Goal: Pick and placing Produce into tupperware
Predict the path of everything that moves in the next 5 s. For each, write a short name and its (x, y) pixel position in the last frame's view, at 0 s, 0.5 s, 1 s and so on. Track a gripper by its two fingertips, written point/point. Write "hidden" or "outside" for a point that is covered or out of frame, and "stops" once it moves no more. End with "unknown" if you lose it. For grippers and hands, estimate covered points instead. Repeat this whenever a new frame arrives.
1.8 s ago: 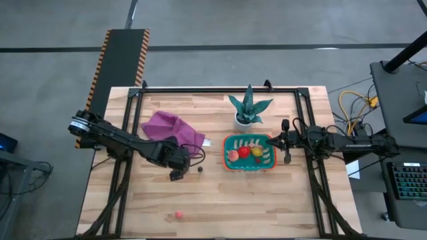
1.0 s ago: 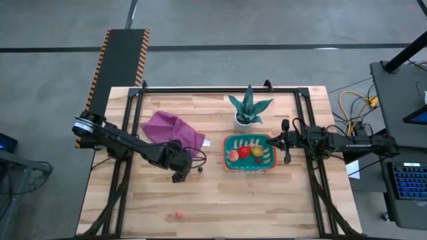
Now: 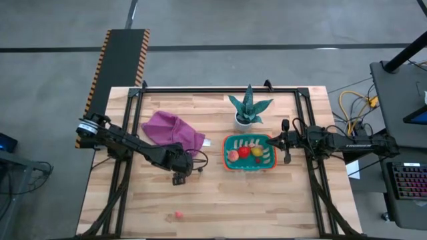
robot's left gripper: (187, 161)/(188, 171) (187, 162)/(188, 170) (188, 163)/(188, 169) (191, 164)/(191, 169) (211, 150)/(211, 156) (231, 132)/(231, 138) (239, 138)/(240, 143) (241, 138)/(241, 144) (241, 138)/(241, 143) (241, 137)/(241, 144) (239, 135)/(239, 142)

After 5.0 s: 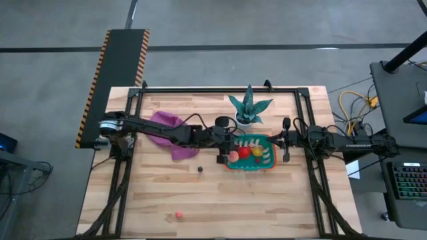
robot's left gripper: (239, 135)/(239, 142) (234, 135)/(233, 146) (217, 148)/(211, 161) (209, 160)/(200, 170) (208, 164)/(197, 172) (210, 168)/(198, 172) (208, 169)/(198, 173) (207, 169)/(200, 172) (208, 169)/(201, 172) stops

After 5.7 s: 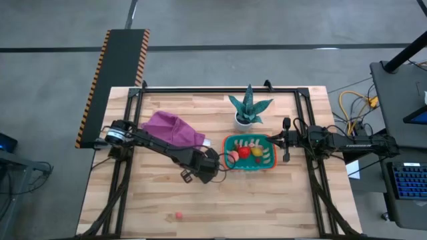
robot's left gripper: (209, 167)/(207, 169) (210, 165)/(208, 168) (218, 165)/(216, 168) (230, 160)/(228, 163) (239, 155)/(237, 158) (240, 154)/(238, 157) (240, 152)/(238, 156) (240, 151)/(237, 156) (238, 142)/(236, 148) (240, 139)/(239, 147) (216, 152)/(213, 171)

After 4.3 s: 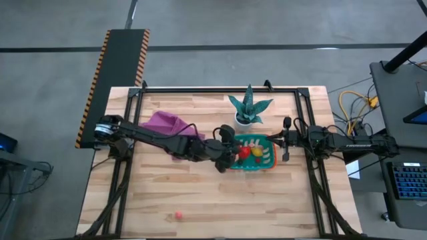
robot's left gripper: (242, 140)/(241, 147) (230, 138)/(229, 154) (197, 175)/(194, 196) (185, 196)/(183, 215) (182, 206)/(182, 224) (183, 210)/(183, 228) (180, 209)/(180, 226) (180, 209)/(180, 222) (179, 211)/(180, 220) (179, 215)/(179, 218) (180, 214)/(180, 216)

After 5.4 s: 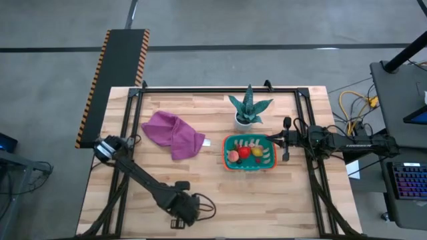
robot's left gripper: (187, 210)/(187, 211) (200, 199)/(200, 201) (221, 171)/(221, 173) (242, 150)/(242, 152) (247, 145)/(247, 147) (247, 144)/(247, 146) (247, 145)/(247, 147) (246, 148)/(246, 150) (243, 149)/(242, 154) (249, 145)/(248, 151) (253, 137)/(252, 144)

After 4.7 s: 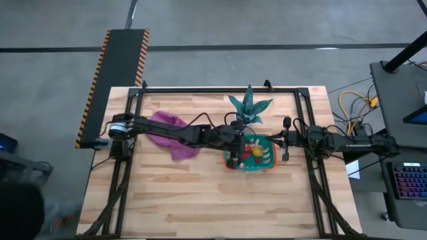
robot's left gripper: (252, 142)/(252, 149) (250, 133)/(250, 139) (239, 135)/(239, 135) (217, 137)/(217, 137) (186, 131)/(186, 131) (171, 137)/(171, 137) (165, 140)/(165, 140) stops

